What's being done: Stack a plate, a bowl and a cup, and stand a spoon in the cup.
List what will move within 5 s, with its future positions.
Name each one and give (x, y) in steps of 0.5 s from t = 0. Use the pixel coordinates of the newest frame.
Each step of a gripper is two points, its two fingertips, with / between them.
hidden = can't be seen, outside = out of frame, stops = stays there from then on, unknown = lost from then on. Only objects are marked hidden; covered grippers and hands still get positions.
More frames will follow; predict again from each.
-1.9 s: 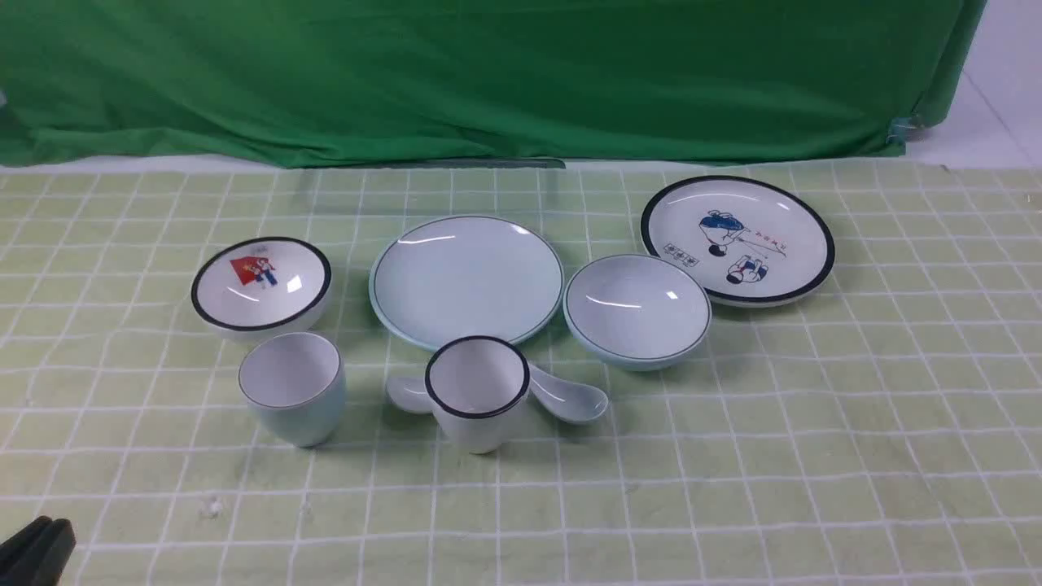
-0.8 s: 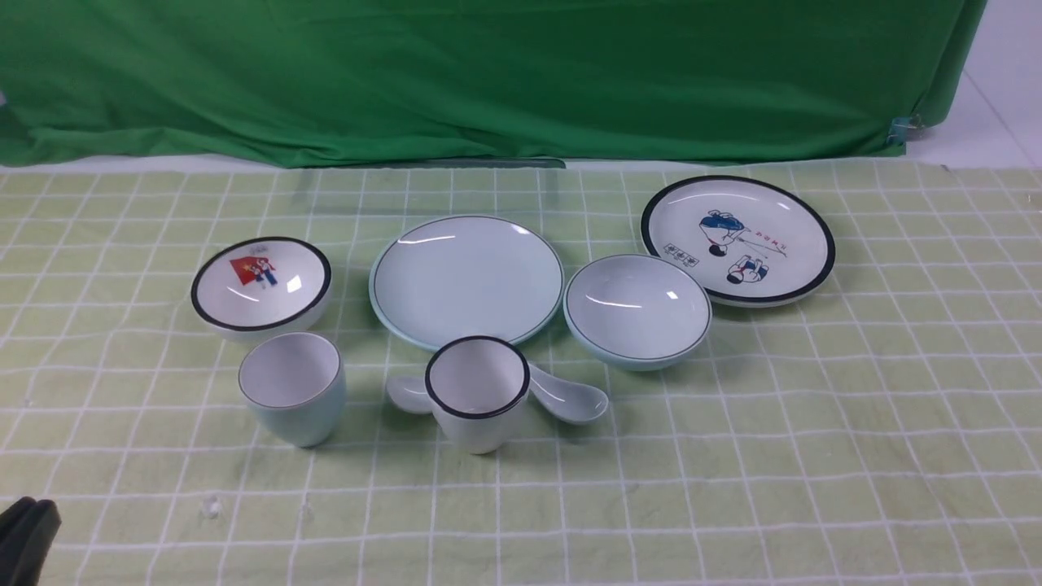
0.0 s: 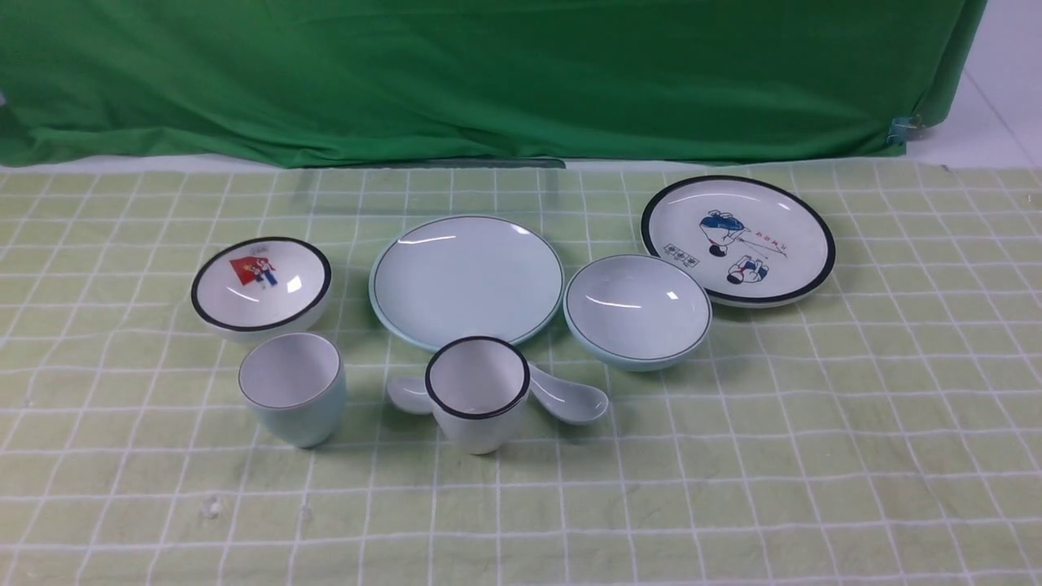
pale blue bowl: (637, 311) (637, 311) (637, 311) (639, 308) (633, 291) (550, 278) (470, 268) stops
pale blue cup: (293, 387) (293, 387) (293, 387) (293, 387) (293, 387) (293, 387) (296, 387) (323, 355) (395, 233) (470, 249) (474, 257)
robot's left gripper: outside (108, 198)/(108, 198) (232, 348)/(249, 348) (214, 335)/(268, 336) (216, 337)/(271, 338) (225, 349)/(279, 350) (241, 365)/(290, 365) (280, 379)/(286, 379) (369, 186)/(373, 186) (452, 243)/(455, 244) (380, 208)/(424, 220)
robot's right gripper: outside (1035, 329)/(1037, 330) (772, 386)/(784, 380) (660, 321)/(701, 312) (671, 299)/(678, 297) (515, 232)/(522, 230) (497, 244)/(515, 243) (563, 218)/(586, 211) (584, 187)/(606, 178) (585, 262)/(607, 254) (520, 310)/(551, 288)

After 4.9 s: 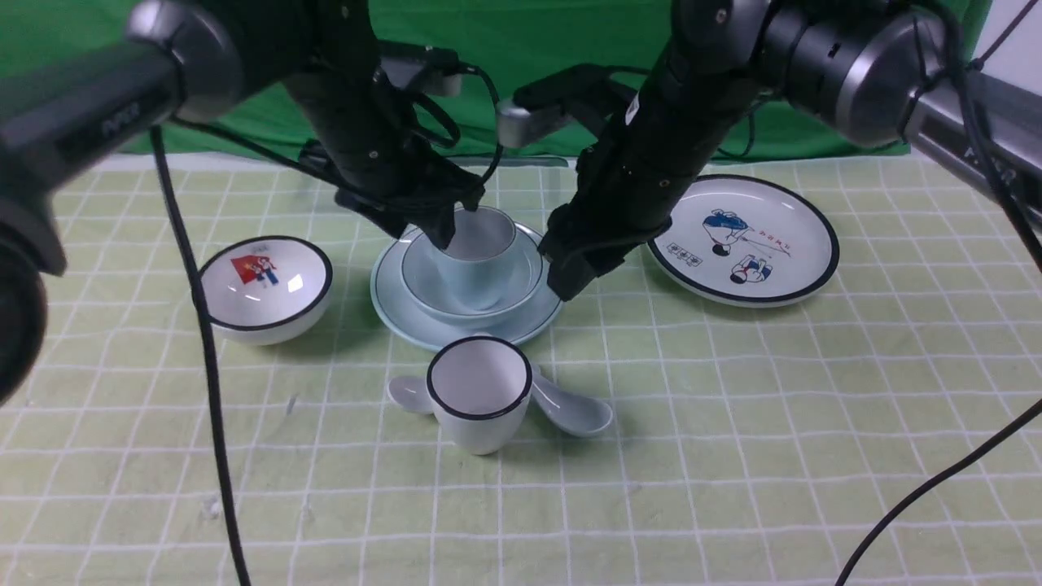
pale blue ceramic spoon: (558, 399) (558, 399) (558, 399) (519, 281) (480, 164) (453, 192) (451, 216) stops
robot's left gripper: (417, 230)/(454, 239) (228, 114)/(279, 121) (97, 329)/(144, 341) (108, 360)/(153, 371) (132, 334)/(177, 342) (183, 349)/(191, 350) (95, 293)/(99, 293) (66, 350)/(70, 352) stops
robot's right gripper: (528, 297)/(560, 278) (520, 357)/(552, 335) (490, 401)/(518, 381) (533, 399)/(549, 387) (453, 122)/(473, 112) (419, 165)/(442, 156) (450, 91)/(460, 83) (901, 98)/(907, 93) (996, 504)/(1006, 497) outside outside

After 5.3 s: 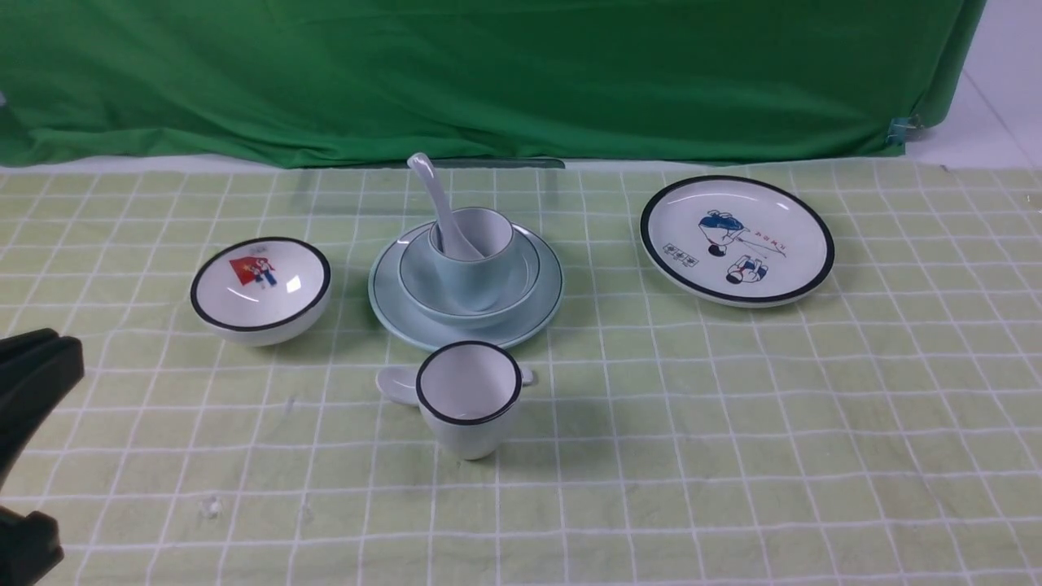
robot's left gripper: (66, 357)/(70, 359) (66, 357)/(70, 359) outside (11, 541)/(15, 541) (54, 567)/(58, 568) (25, 542)/(29, 542) stops

